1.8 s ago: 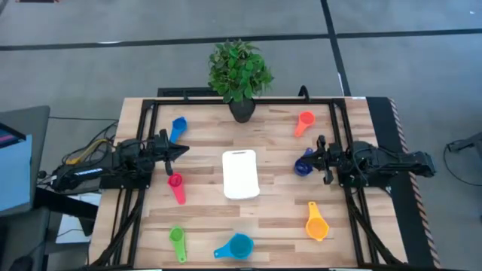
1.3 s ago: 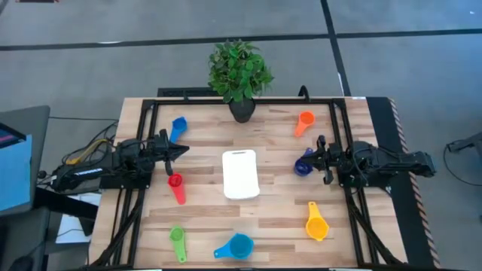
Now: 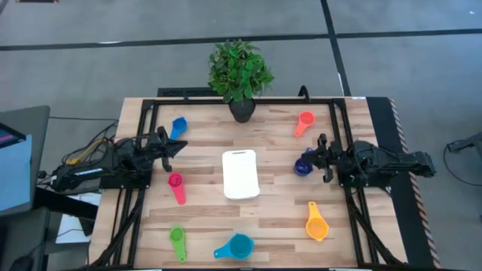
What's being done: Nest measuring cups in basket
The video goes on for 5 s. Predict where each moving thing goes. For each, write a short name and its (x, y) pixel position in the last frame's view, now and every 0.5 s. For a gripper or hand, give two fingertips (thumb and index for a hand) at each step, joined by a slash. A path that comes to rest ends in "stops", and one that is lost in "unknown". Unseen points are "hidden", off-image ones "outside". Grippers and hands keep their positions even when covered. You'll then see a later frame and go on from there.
teal measuring cup: (236, 247) (236, 247) (236, 247) (236, 247) (236, 247) (236, 247) (236, 246) (242, 237) (265, 212) (255, 209) (253, 215)
white basket: (240, 175) (240, 175) (240, 175) (240, 175) (240, 175) (240, 175) (240, 175) (241, 173) (244, 164) stops
robot's left gripper: (187, 142)/(187, 142) (193, 149)/(193, 149) (204, 162)/(204, 162) (234, 191)/(234, 192) (242, 216)/(243, 221) (238, 232)/(239, 238) (238, 233)/(239, 239) (247, 228)/(247, 229) (271, 199)/(271, 199) (256, 197)/(256, 198) (267, 200)/(267, 200)
robot's right gripper: (302, 157)/(301, 154) (304, 144)/(304, 142) (303, 149)/(303, 146) (303, 147)/(303, 145) (302, 149)/(302, 143) (302, 156)/(301, 148) (302, 158)/(302, 149) (304, 161)/(303, 155) (305, 153)/(306, 149) (302, 153)/(303, 150) (299, 164)/(299, 161)

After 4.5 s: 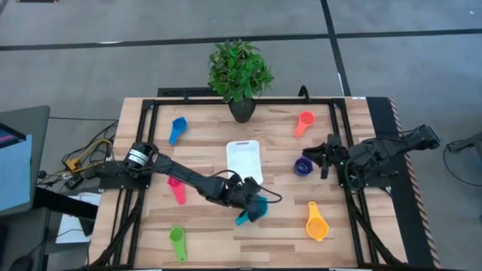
teal measuring cup: (255, 209) (253, 215) (252, 221) (252, 230) (250, 232) (250, 235) stops
yellow measuring cup: (316, 224) (316, 224) (316, 224) (316, 224) hidden hidden hidden (316, 222) hidden (290, 199) (280, 188)
robot's left gripper: (256, 197)/(256, 198) (267, 200)/(267, 200) (255, 214)/(256, 215) (253, 218)/(253, 219) (252, 222)/(253, 223) (256, 221)/(259, 227) (256, 217)/(258, 223) (244, 206)/(247, 212) (236, 200)/(238, 206) (257, 201)/(259, 208) (267, 189)/(270, 195)
robot's right gripper: (302, 153)/(303, 150) (299, 164)/(299, 161) (305, 184)/(306, 181) (313, 211)/(312, 208) (316, 215)/(314, 211) (319, 218)/(312, 208) (315, 223)/(307, 214) (310, 222)/(305, 217) (305, 214)/(305, 213) (297, 193)/(297, 192) (286, 188)/(286, 188)

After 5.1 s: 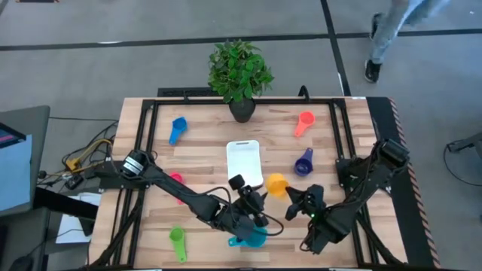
yellow measuring cup: (278, 186) (275, 184) (271, 185) (260, 215) (251, 238) (250, 242) (251, 243) stops
hand on the right: outside (407, 38)/(403, 37) (425, 69)/(421, 67) (446, 146)/(440, 143) (452, 185)/(446, 181) (459, 230)/(454, 225) outside outside outside outside outside
robot's left gripper: (265, 185)/(269, 191) (266, 175)/(269, 180) (267, 172)/(268, 172) (266, 185)/(266, 185) (261, 230)/(261, 230) (264, 236)/(263, 236) (264, 233)/(261, 236) (260, 221)/(256, 229) (235, 242)/(234, 247) (240, 230)/(240, 234) (251, 209)/(251, 212)
robot's right gripper: (285, 188)/(285, 187) (281, 188)/(282, 188) (281, 195)/(281, 195) (283, 202)/(285, 199) (287, 212)/(290, 207) (289, 217)/(294, 209) (291, 219)/(296, 211) (285, 216)/(291, 208) (264, 231)/(267, 221) (267, 227)/(271, 218) (277, 170)/(284, 162)

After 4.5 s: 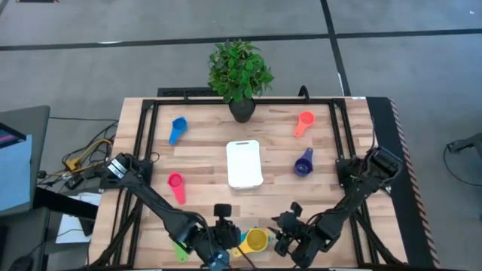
purple measuring cup: (304, 164) (304, 164) (304, 164) (304, 164) (304, 165) (297, 154) (286, 135) (285, 136) (283, 142) (284, 139) (285, 137)
robot's left gripper: (240, 230)/(240, 234) (251, 209)/(251, 212) (244, 186)/(244, 189) (232, 174)/(233, 177) (236, 165)/(237, 168) (243, 158)/(244, 162) (263, 138)/(266, 144) (275, 140)/(277, 145) (271, 157)/(273, 163) (276, 149)/(278, 155) (281, 153)/(281, 158)
robot's right gripper: (267, 227)/(271, 218) (277, 170)/(284, 162) (295, 132)/(302, 127) (296, 155)/(298, 148) (297, 165)/(296, 158) (292, 155)/(293, 154) (290, 129)/(291, 129) (288, 130)/(289, 130) (287, 137)/(288, 136) (288, 137)/(288, 136) (289, 132)/(289, 131)

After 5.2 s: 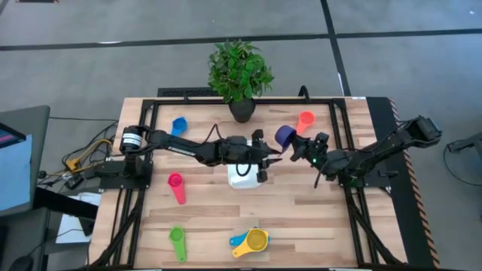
purple measuring cup: (285, 138) (285, 139) (279, 140) (276, 141) (273, 147) (265, 179) (254, 224) (250, 234) (249, 240) stops
robot's left gripper: (281, 154)/(282, 159) (282, 151)/(282, 154) (280, 152)/(280, 152) (278, 150)/(278, 150) (274, 151)/(274, 151) (254, 195)/(254, 195) (238, 241)/(238, 241) (235, 242)/(234, 242) (241, 251)/(241, 251) (243, 256)/(243, 256) (238, 255)/(238, 256)
robot's right gripper: (288, 132)/(289, 132) (288, 133)/(289, 132) (282, 134)/(283, 134) (280, 136)/(280, 136) (280, 136)/(282, 135) (282, 157)/(287, 150) (285, 168)/(288, 164) (284, 159)/(286, 156) (284, 163)/(285, 162) (282, 167)/(282, 166) (283, 171)/(283, 169)

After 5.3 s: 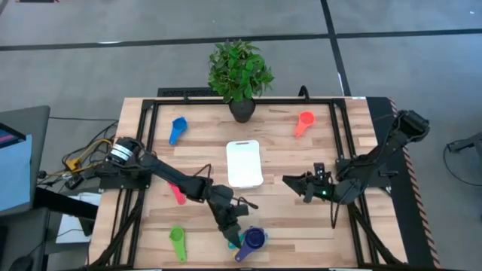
purple measuring cup: (252, 242) (252, 242) (252, 242) (252, 242) (251, 242) (247, 238) (246, 234) stops
robot's left gripper: (241, 247)/(241, 248) (230, 231)/(230, 231) (229, 223)/(229, 223) (229, 234)/(229, 235) (231, 237)/(231, 237) (233, 241)/(233, 241) (228, 233)/(228, 233) (236, 186)/(236, 186) (228, 148)/(228, 148) (222, 143)/(224, 144) (218, 140)/(221, 142)
robot's right gripper: (283, 178)/(283, 176) (273, 220)/(275, 217) (264, 261)/(267, 260) (248, 259)/(253, 258) (254, 260)/(258, 259) (244, 247)/(249, 247) (255, 241)/(259, 240) (282, 181)/(287, 179) (298, 143)/(302, 141) (307, 118)/(317, 119) (306, 116)/(315, 117)

